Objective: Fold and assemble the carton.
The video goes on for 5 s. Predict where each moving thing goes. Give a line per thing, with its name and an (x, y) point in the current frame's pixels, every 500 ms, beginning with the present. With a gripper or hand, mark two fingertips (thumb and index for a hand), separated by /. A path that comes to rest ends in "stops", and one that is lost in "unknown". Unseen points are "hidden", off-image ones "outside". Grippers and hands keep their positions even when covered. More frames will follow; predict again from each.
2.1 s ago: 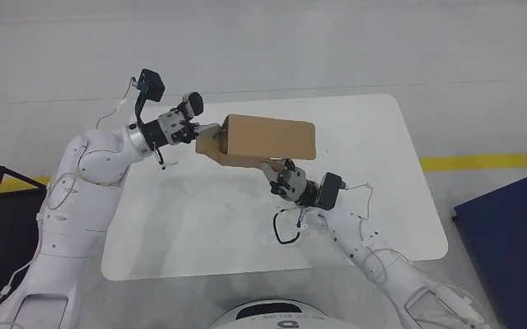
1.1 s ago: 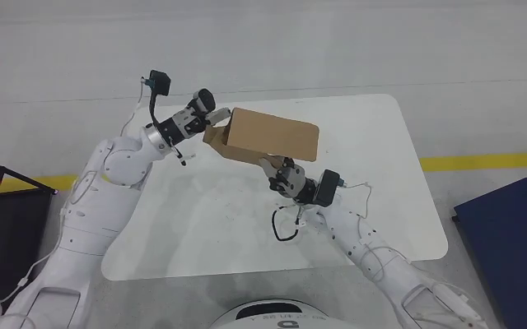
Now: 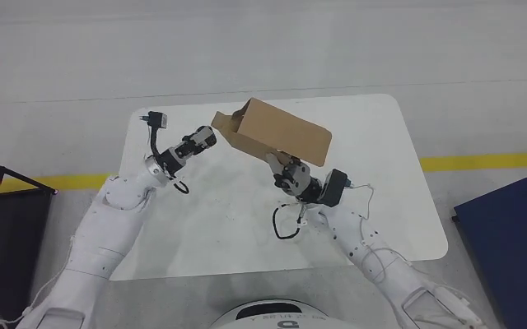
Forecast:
brown cardboard carton: (273, 133) (266, 143) (265, 141) (264, 137) (268, 137) (265, 139) (265, 141) (265, 143) (265, 142) (262, 140) (259, 138)
robot's left gripper: (212, 132)/(211, 130) (211, 132)/(161, 96) (223, 134)/(199, 107) (239, 135)/(224, 110) (240, 132)/(223, 109) (241, 128)/(227, 105) (248, 128)/(241, 113) (251, 133)/(244, 114) (240, 122)/(239, 118) (235, 122)/(234, 118) (230, 123)/(225, 115)
robot's right gripper: (269, 153)/(269, 153) (255, 163)/(255, 162) (254, 159)/(254, 159) (251, 154)/(252, 154) (256, 154)/(256, 153) (251, 158)/(252, 157) (255, 157)/(256, 157) (249, 159)/(250, 158) (253, 156)/(254, 156) (248, 156)/(249, 155) (246, 154)/(247, 154)

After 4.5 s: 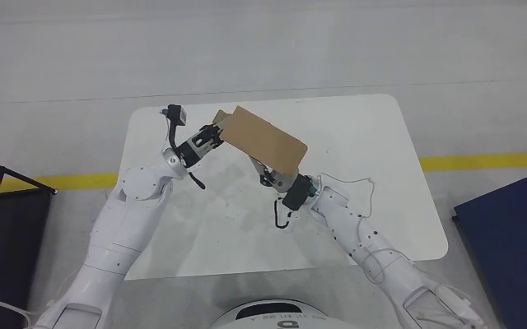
robot's left gripper: (235, 122)/(234, 118) (230, 123)/(225, 115) (220, 118)/(217, 112) (219, 116)/(215, 110) (221, 117)/(215, 111) (217, 113)/(209, 106) (202, 116)/(194, 110) (224, 123)/(216, 116) (215, 122)/(205, 115) (222, 124)/(214, 117) (231, 136)/(222, 126)

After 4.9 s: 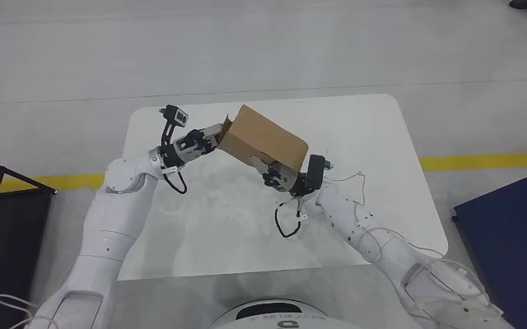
brown cardboard carton: (263, 140) (263, 141) (263, 144) (264, 149) (265, 154) (262, 156) (260, 158) (260, 156) (261, 151) (273, 142) (283, 132)
robot's left gripper: (230, 133)/(222, 125) (232, 137)/(225, 128) (232, 138)/(229, 130) (236, 143)/(236, 136) (240, 146)/(242, 140) (228, 140)/(223, 131) (236, 150)/(236, 145) (231, 146)/(228, 140) (210, 141)/(188, 127) (195, 137)/(171, 121) (192, 136)/(168, 119)
robot's right gripper: (250, 156)/(251, 156) (251, 158)/(251, 158) (249, 159)/(249, 158) (247, 160)/(247, 160) (246, 163)/(246, 163) (245, 166)/(245, 165) (243, 172)/(243, 171) (244, 172)/(244, 171) (245, 167)/(245, 166) (267, 146)/(267, 146) (263, 141)/(263, 141)

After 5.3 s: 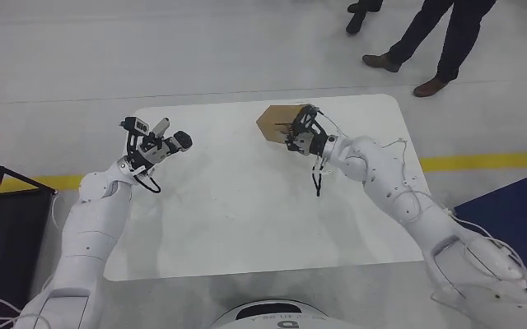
brown cardboard carton: (287, 126) (300, 151) (296, 163) (285, 156) (285, 156) (285, 156) (284, 157) (281, 160) (275, 164) stops
robot's left gripper: (190, 137)/(167, 120) (194, 135)/(170, 118) (197, 136)/(173, 118) (195, 134)/(170, 116) (214, 148)/(198, 129) (259, 167)/(252, 144) (266, 161)/(260, 139) (264, 156)/(257, 133) (250, 138)/(237, 115) (238, 160)/(223, 141) (250, 171)/(246, 158)
robot's right gripper: (274, 134)/(275, 133) (293, 156)/(293, 156) (287, 169)/(288, 169) (270, 161)/(289, 144) (314, 129)/(332, 115) (297, 157)/(309, 138) (289, 167)/(300, 146) (286, 183)/(295, 158) (283, 197)/(289, 168) (296, 164)/(305, 146) (280, 158)/(291, 153)

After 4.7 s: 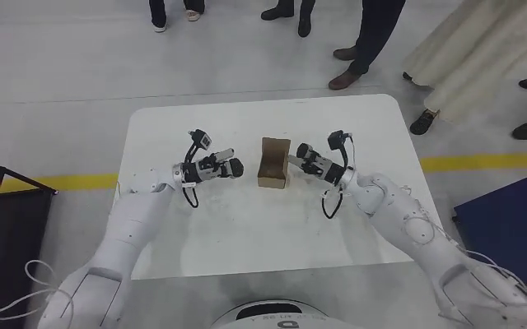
brown cardboard carton: (273, 165) (273, 165) (273, 166) (272, 167) (271, 168) (271, 168) (272, 161) (268, 159) (268, 158) (263, 157) (263, 157)
hand on the left: outside (486, 10)/(483, 16) (467, 20)/(465, 28) (449, 30)/(447, 39) (426, 33)/(424, 42) (393, 14)/(385, 16) outside outside outside outside outside
robot's left gripper: (242, 167)/(232, 151) (254, 173)/(250, 159) (254, 171)/(249, 158) (254, 172)/(251, 159) (255, 173)/(251, 161) (247, 165)/(240, 152) (246, 167)/(238, 154) (235, 161)/(238, 156) (242, 160)/(257, 161) (245, 154)/(257, 153) (254, 155)/(256, 155)
robot's right gripper: (287, 159)/(298, 148) (278, 161)/(289, 157) (276, 162)/(291, 157) (278, 172)/(288, 168) (275, 170)/(285, 166) (281, 163)/(281, 163) (276, 160)/(295, 154) (286, 161)/(293, 153) (282, 166)/(286, 157) (279, 170)/(283, 158) (275, 176)/(280, 162)

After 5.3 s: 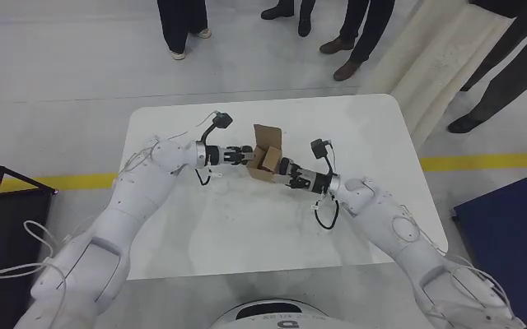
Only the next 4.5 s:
robot's left gripper: (255, 156)/(255, 156) (256, 156)/(256, 157) (253, 159)/(254, 159) (245, 157)/(257, 160) (211, 138)/(231, 134) (235, 136)/(257, 133) (235, 141)/(254, 142) (237, 150)/(256, 155) (241, 152)/(261, 159) (244, 153)/(262, 160)
robot's right gripper: (274, 179)/(278, 164) (270, 187)/(276, 165) (265, 197)/(273, 168) (263, 195)/(273, 165) (263, 186)/(279, 153) (263, 182)/(282, 151) (268, 172)/(289, 144) (268, 174)/(287, 145) (277, 186)/(290, 152) (277, 176)/(294, 148)

